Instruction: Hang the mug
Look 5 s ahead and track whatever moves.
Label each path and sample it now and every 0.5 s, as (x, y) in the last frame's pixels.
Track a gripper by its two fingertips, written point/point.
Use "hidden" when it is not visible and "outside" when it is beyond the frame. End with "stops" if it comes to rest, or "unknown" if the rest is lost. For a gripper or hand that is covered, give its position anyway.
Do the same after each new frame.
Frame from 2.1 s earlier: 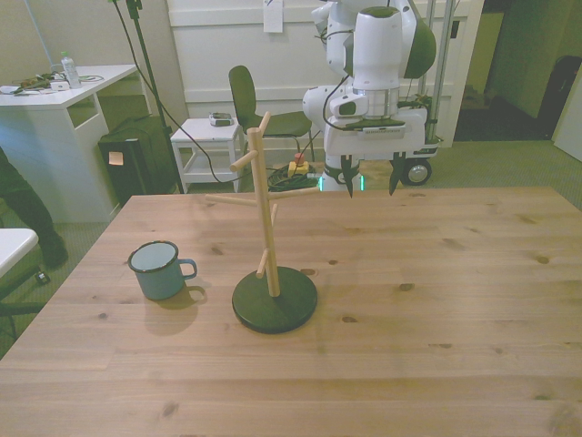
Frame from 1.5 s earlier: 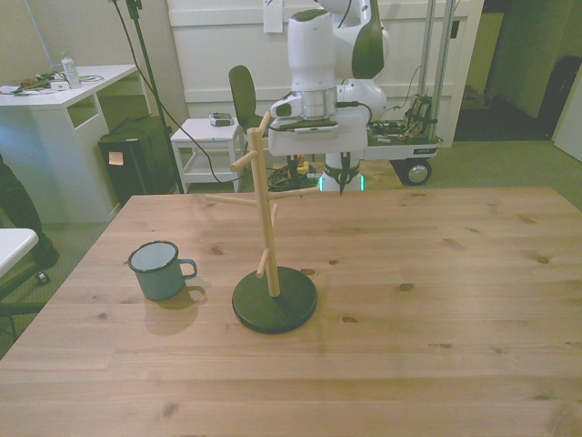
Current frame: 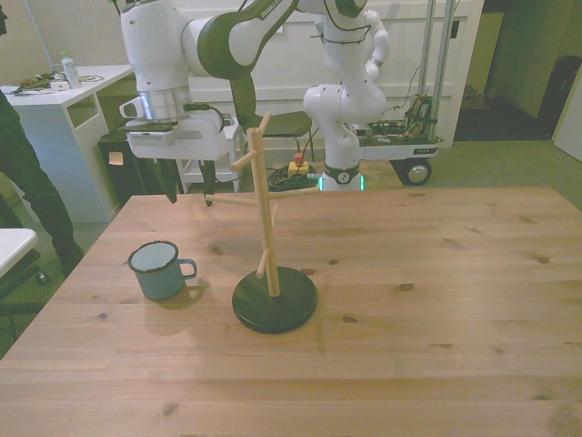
blue enamel mug: (161, 270) (161, 270) (161, 270) (161, 270) (161, 270) (161, 270) (161, 270) (163, 275) (164, 276) (163, 278) (163, 283)
gripper: (178, 200)/(212, 202) (145, 210)/(178, 215) (121, 220)/(155, 227) (112, 232)/(149, 240) (108, 245)/(146, 252) (114, 260)/(153, 267) (123, 271)/(163, 278) (130, 277)/(170, 283) (124, 276)/(165, 282) (133, 280)/(154, 283) (145, 285)/(150, 285)

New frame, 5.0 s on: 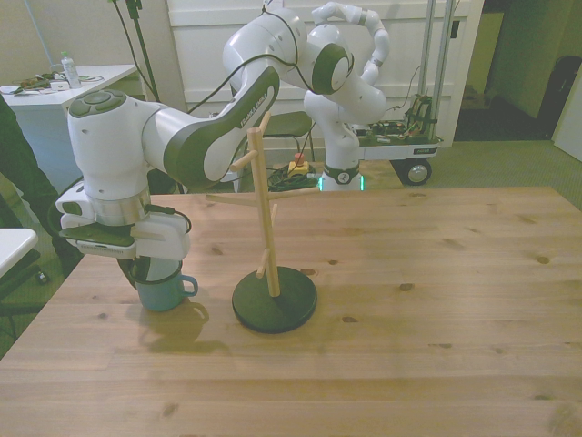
blue enamel mug: (163, 283) (166, 269) (201, 228) (242, 204) (260, 185) (262, 178) (261, 183) (260, 187) (254, 192) (245, 198) (240, 200)
gripper: (145, 285)/(150, 285) (150, 271)/(150, 271) (184, 232)/(184, 232) (229, 204)/(229, 204) (246, 189)/(246, 189) (245, 182)/(245, 182) (241, 187)/(241, 187) (241, 188)/(241, 188) (238, 189)/(238, 189) (229, 202)/(229, 202) (221, 205)/(221, 205)

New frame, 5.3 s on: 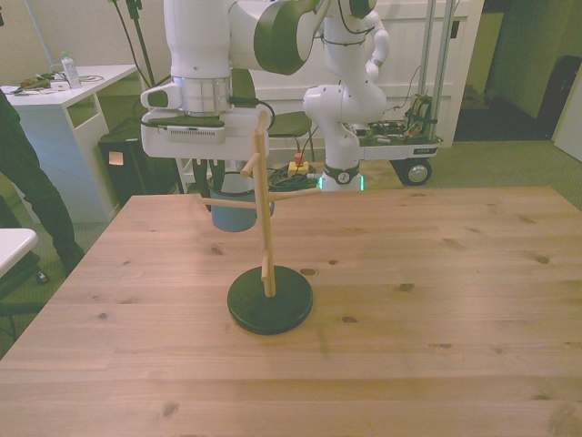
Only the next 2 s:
blue enamel mug: (237, 201) (236, 203) (234, 206) (258, 226) (295, 254)
wooden mug tree with black base: (266, 233) (265, 234) (264, 234) (268, 237) (276, 240)
gripper: (220, 205)/(220, 205) (220, 206)/(220, 206) (218, 209)/(218, 209) (219, 209)/(219, 209) (222, 189)/(242, 189)

